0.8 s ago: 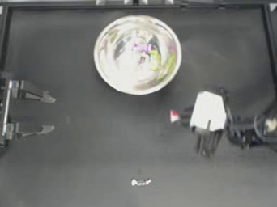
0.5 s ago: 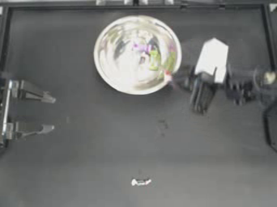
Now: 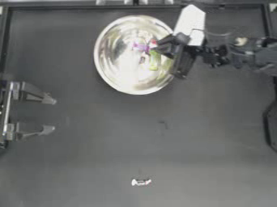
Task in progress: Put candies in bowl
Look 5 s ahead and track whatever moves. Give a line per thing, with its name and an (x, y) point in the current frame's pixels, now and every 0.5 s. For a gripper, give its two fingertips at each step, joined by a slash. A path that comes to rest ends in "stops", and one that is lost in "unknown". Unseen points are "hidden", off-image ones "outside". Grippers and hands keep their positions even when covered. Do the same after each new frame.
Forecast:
red and white wrapped candy: (152, 47) (137, 48) (135, 77) stops
robot's left gripper: (51, 95)/(48, 128) (52, 96)/(49, 128) (52, 96)/(49, 129) (51, 96)/(49, 129) (68, 99)/(67, 133) (107, 128)/(102, 162) (124, 144)/(121, 178) (136, 156)/(132, 188) (143, 165)/(140, 198) (147, 168)/(145, 199) (147, 167)/(145, 198)
robot's right gripper: (154, 50)/(157, 43) (138, 53)/(143, 40) (134, 63)/(142, 37) (160, 88)/(163, 57) (191, 127)/(191, 91) (211, 137)/(211, 100) (223, 121)/(227, 86) (224, 117)/(230, 82) (225, 119)/(230, 84) (224, 120)/(229, 86) (225, 121)/(229, 87)

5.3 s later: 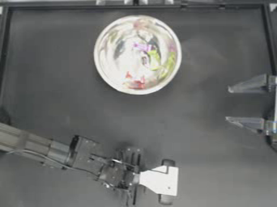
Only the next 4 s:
robot's left gripper: (146, 172)/(145, 192) (146, 177)/(145, 189) (147, 141)/(147, 154) (141, 81)/(143, 93) (131, 37)/(134, 48) (134, 33)/(139, 50) (133, 29)/(142, 56) (119, 33)/(128, 64) (93, 64)/(96, 99)
robot's right gripper: (225, 121)/(229, 87) (225, 121)/(229, 86) (225, 121)/(229, 86) (224, 119)/(229, 85) (224, 118)/(229, 84) (224, 118)/(229, 84) (224, 117)/(229, 84) (225, 114)/(231, 80) (225, 114)/(231, 80)

